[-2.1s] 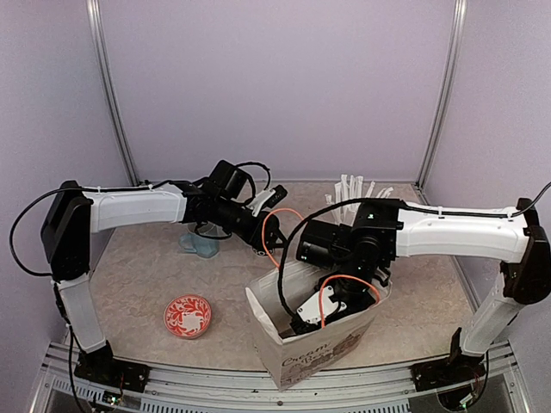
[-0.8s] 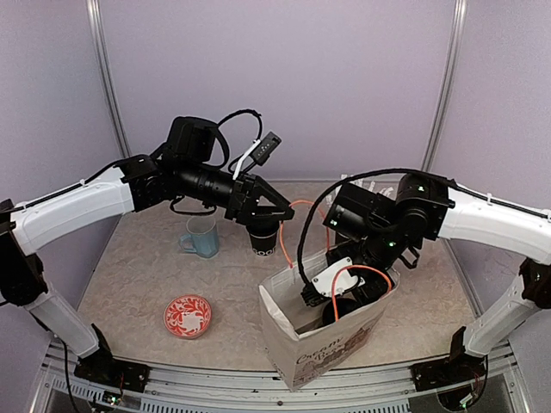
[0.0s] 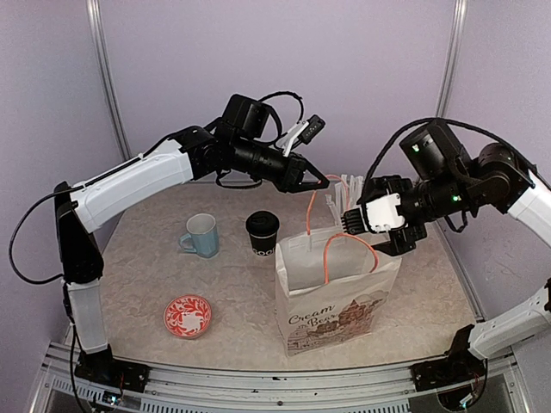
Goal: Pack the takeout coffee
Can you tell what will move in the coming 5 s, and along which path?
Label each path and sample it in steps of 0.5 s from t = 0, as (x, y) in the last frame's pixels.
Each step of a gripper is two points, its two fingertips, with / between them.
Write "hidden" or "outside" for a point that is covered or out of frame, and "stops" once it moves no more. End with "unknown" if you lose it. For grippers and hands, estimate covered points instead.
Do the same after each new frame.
white paper bag with orange handles: (334, 291) (333, 276) stops
black lidded coffee cup: (263, 233) (263, 233) (263, 233) (263, 233) (263, 233) (263, 233) (263, 234) (264, 234) (265, 234) (263, 236) (252, 248)
robot's left gripper: (327, 185)/(327, 185) (333, 175)/(333, 175) (320, 175)/(333, 186) (230, 142)/(259, 156) (248, 194)/(272, 208) (251, 205)/(274, 216) (255, 214)/(275, 226) (256, 214)/(277, 226) (257, 215)/(279, 227) (256, 217)/(277, 230) (241, 228)/(261, 241)
robot's right gripper: (372, 246)/(360, 203) (374, 226)/(368, 182) (384, 204)/(384, 163) (400, 196)/(411, 169) (395, 208)/(409, 186) (389, 213)/(403, 192) (388, 215)/(401, 194) stops

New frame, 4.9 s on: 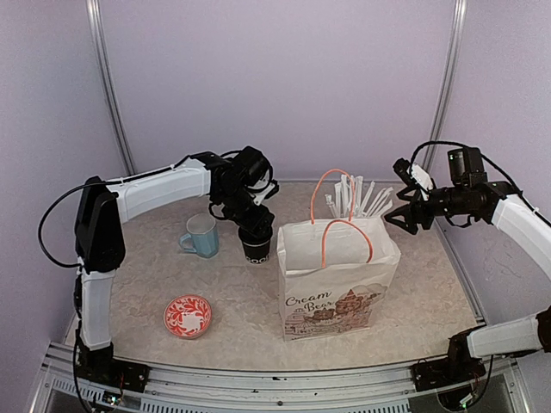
white paper bag with orange handles: (335, 276) (335, 276) (335, 276) (335, 276) (335, 276) (335, 276) (335, 276) (335, 276) (335, 276) (336, 276) (321, 282)
black lidded coffee cup: (256, 242) (238, 276) (233, 286) (232, 288) (232, 288) (232, 268) (234, 223) (235, 168) (301, 202) (321, 238) (308, 258)
robot's left gripper: (248, 223)/(268, 235) (230, 250)/(249, 267) (222, 262)/(248, 286) (217, 258)/(240, 280) (218, 267)/(240, 286) (220, 270)/(240, 288) (222, 264)/(241, 281) (205, 160)/(229, 170) (271, 186)/(291, 204) (298, 221)/(318, 242) (289, 240)/(311, 262)
robot's right gripper: (386, 217)/(399, 196) (384, 217)/(396, 197) (383, 216)/(394, 196) (382, 217)/(393, 197) (382, 221)/(393, 201) (382, 221)/(393, 201) (384, 217)/(395, 197) (381, 200)/(385, 173) (386, 224)/(392, 199) (393, 273)/(396, 254) (374, 290)/(373, 271)

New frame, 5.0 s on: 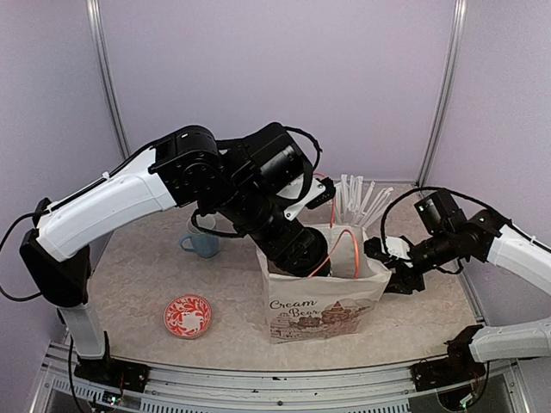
white paper bag with orange handles: (321, 282) (310, 281) (305, 277) (299, 263) (294, 257) (292, 274) (288, 296) (288, 303) (289, 292) stops
black lidded coffee cup: (308, 258) (284, 264) (277, 264) (271, 257) (264, 257) hidden hidden hidden hidden hidden hidden
black lidded coffee cup: hidden hidden hidden (314, 265) (312, 264) (313, 280) (316, 293) (318, 296) (318, 291) stops
robot's left gripper: (289, 240)/(311, 262) (258, 252)/(282, 271) (254, 252)/(279, 271) (251, 247)/(276, 264) (243, 246)/(268, 264) (249, 269)/(273, 291) (245, 285)/(265, 313) (251, 277)/(267, 307) (247, 262)/(264, 292) (249, 259)/(267, 288) (249, 258)/(267, 287)
robot's right gripper: (374, 290)/(373, 271) (373, 268)/(373, 245) (345, 212)/(344, 187) (305, 195)/(305, 194) (300, 189)/(300, 189) (306, 206)/(300, 196) (309, 183)/(307, 173) (298, 208)/(297, 200) (348, 215)/(336, 199) (329, 254)/(312, 241) (331, 242)/(319, 236)

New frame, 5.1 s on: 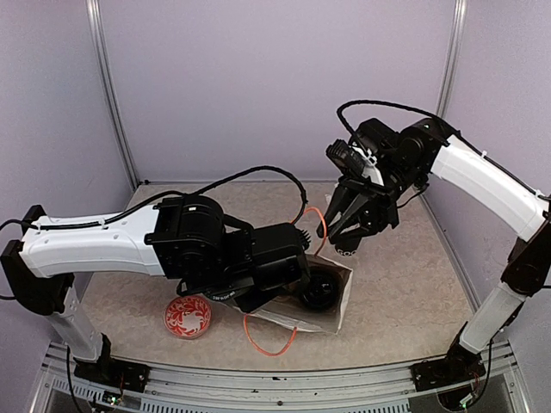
white paper bag with orange handles: (288, 291) (287, 283) (286, 280) (280, 298) (275, 308) (275, 312) (276, 313) (274, 311) (273, 311) (268, 310) (268, 311)
black lidded coffee cup: (319, 290) (319, 292) (318, 291) (312, 304) (304, 316) (300, 320) (298, 320) (294, 320) (293, 320) stops
black cup of white wrapped straws: (353, 217) (353, 217) (353, 217) (353, 217) (353, 217) (349, 220) (332, 220) (354, 245) stops
robot's left gripper: (248, 258)/(267, 287) (247, 260)/(265, 290) (245, 261)/(257, 296) (257, 276)/(259, 311) (263, 290)/(259, 323) (256, 294)/(251, 326) (249, 291)/(245, 322) (250, 291)/(247, 323) (250, 295)/(246, 326) (250, 298)/(245, 328) (254, 292)/(250, 323)
robot's right gripper: (330, 240)/(321, 235) (315, 233)/(315, 233) (315, 232)/(314, 232) (318, 235)/(310, 230) (329, 226)/(325, 219) (295, 234)/(298, 227) (288, 255)/(292, 247) (297, 237)/(301, 229) (285, 259)/(287, 249) (278, 264)/(280, 256) (277, 253)/(278, 243)

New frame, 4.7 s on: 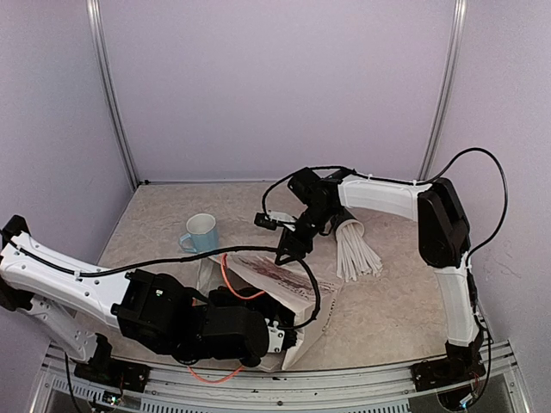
white paper bag with orange handles: (267, 310) (269, 311) (270, 312) (274, 322) (275, 322) (278, 321) (280, 321) (279, 318) (284, 310) (288, 306) (287, 302)
black lidded coffee cup: (284, 323) (293, 318) (296, 317) (309, 317) (310, 316) (311, 314) (311, 312) (312, 312) (314, 315) (315, 313) (312, 309)
robot's left gripper: (251, 297)/(246, 327) (253, 290)/(249, 320) (252, 291)/(248, 321) (254, 292)/(249, 322) (256, 297)/(252, 327) (257, 297)/(253, 326) (254, 295)/(251, 325) (255, 297)/(253, 328) (259, 319)/(261, 349) (260, 316)/(269, 343) (259, 311)/(271, 341)
robot's right gripper: (277, 264)/(279, 256) (274, 246)/(276, 236) (276, 265)/(278, 257) (270, 281)/(270, 273) (270, 283)/(270, 276) (270, 284)/(269, 278) (269, 287)/(268, 280) (269, 290)/(268, 283) (278, 273)/(278, 266) (304, 240)/(304, 232) (305, 244)/(304, 236)

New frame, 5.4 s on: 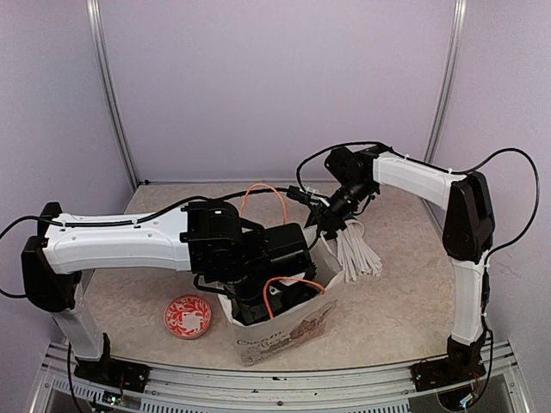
white paper bag with orange handles: (282, 298) (269, 299) (267, 295) (265, 287) stops
robot's left gripper: (255, 285)/(275, 326) (254, 244)/(280, 282) (261, 215)/(289, 255) (276, 184)/(303, 225) (275, 170)/(305, 213) (227, 109)/(265, 143) (207, 103)/(248, 129) (203, 102)/(245, 126) (206, 110)/(247, 134) (208, 115)/(249, 140) (206, 119)/(247, 144)
robot's right gripper: (306, 243)/(305, 235) (313, 229)/(314, 221) (334, 201)/(336, 193) (335, 199)/(339, 191) (339, 198)/(342, 190) (361, 221)/(364, 215) (362, 225)/(365, 220) (360, 229)/(363, 223) (358, 224)/(361, 218) (356, 226)/(358, 221) (356, 226)/(356, 224)

